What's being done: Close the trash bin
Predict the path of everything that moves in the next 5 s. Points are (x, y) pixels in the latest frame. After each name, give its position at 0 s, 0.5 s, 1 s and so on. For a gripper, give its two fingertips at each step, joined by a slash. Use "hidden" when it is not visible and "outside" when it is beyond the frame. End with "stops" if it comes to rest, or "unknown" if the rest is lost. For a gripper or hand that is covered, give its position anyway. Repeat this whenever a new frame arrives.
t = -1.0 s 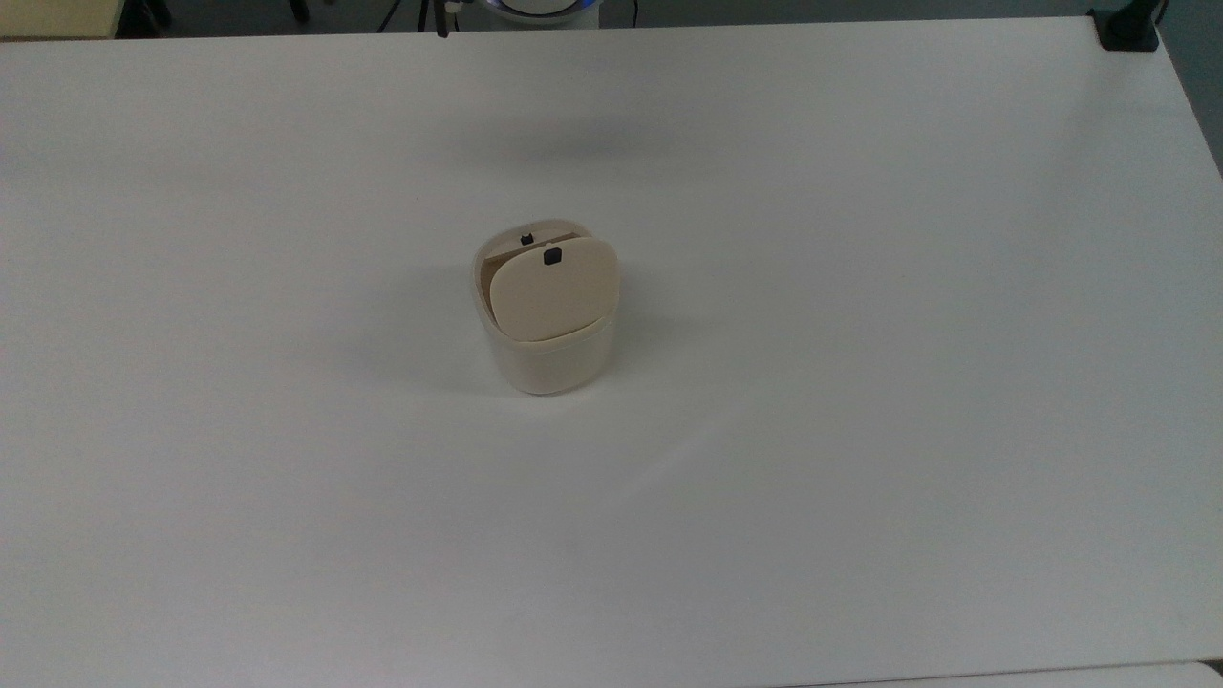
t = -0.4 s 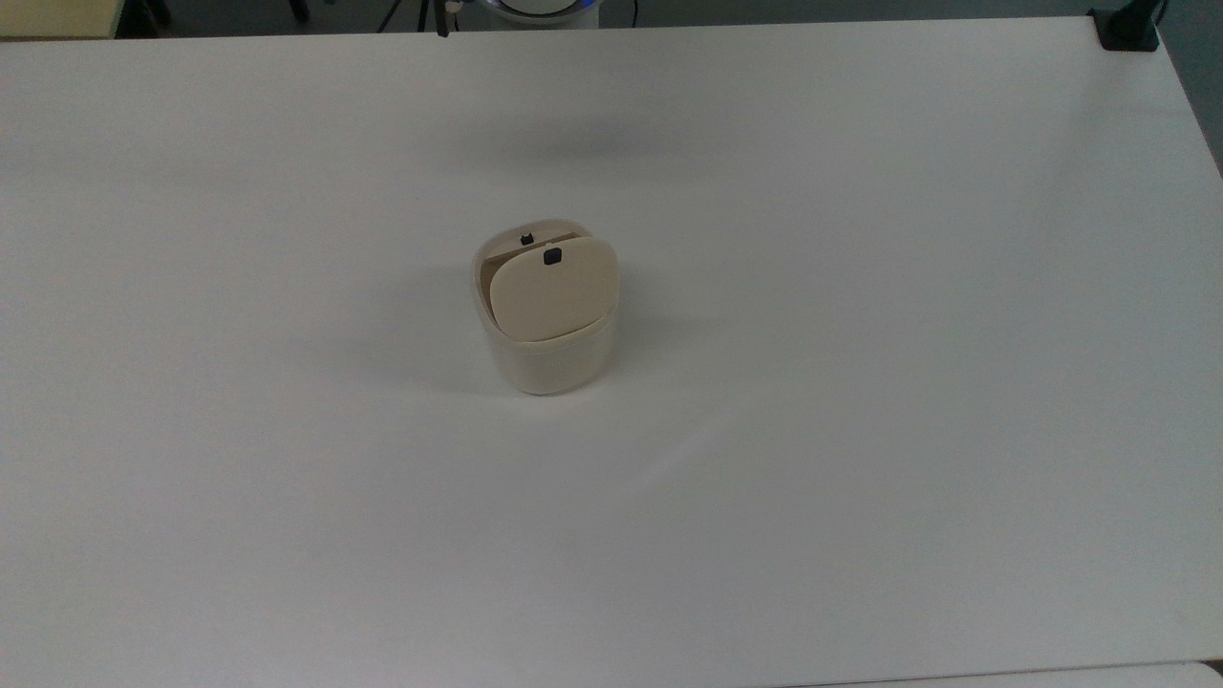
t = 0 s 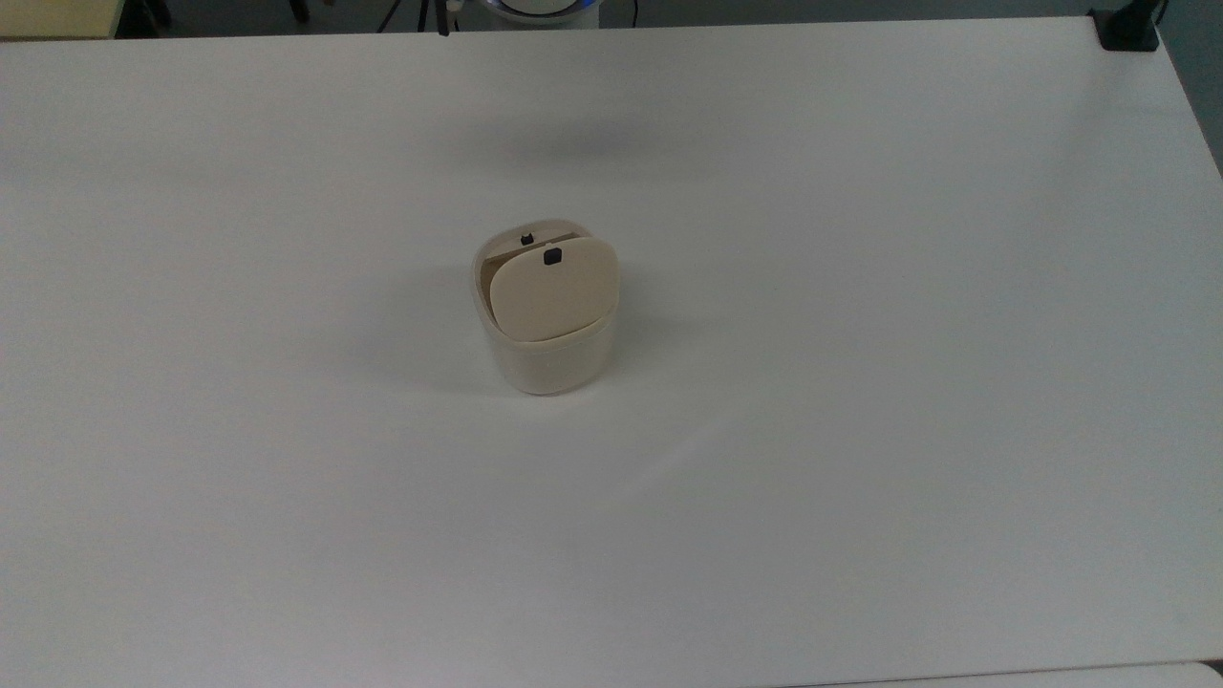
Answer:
black robot gripper: (329, 2)/(443, 32) (332, 4)/(445, 26) (367, 24)/(398, 28) (391, 55)/(407, 56) (445, 127)/(455, 127) (517, 219)/(527, 218) (562, 271)/(572, 270) (555, 261)/(564, 261) (533, 258)/(543, 257) (524, 266)/(532, 264) (510, 256)/(518, 254)

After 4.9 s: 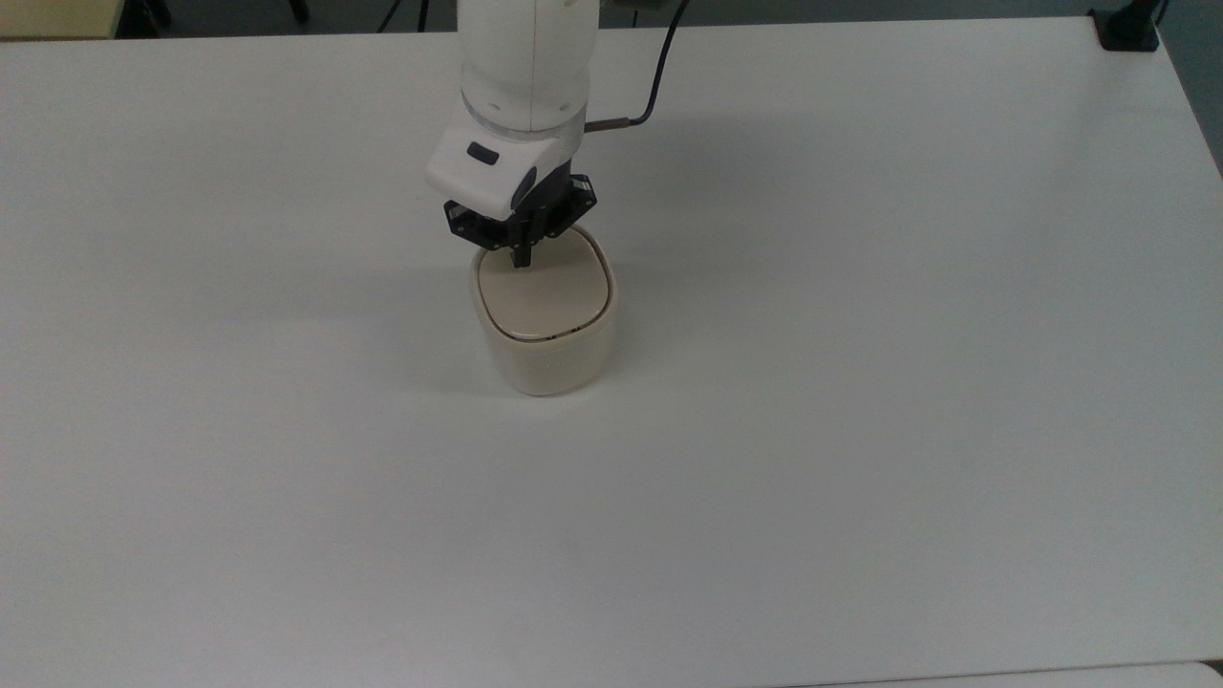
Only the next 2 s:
black robot gripper: (518, 266)/(526, 264) (443, 172)/(457, 172) (385, 103)/(404, 105) (362, 74)/(430, 81) (341, 56)/(451, 66)

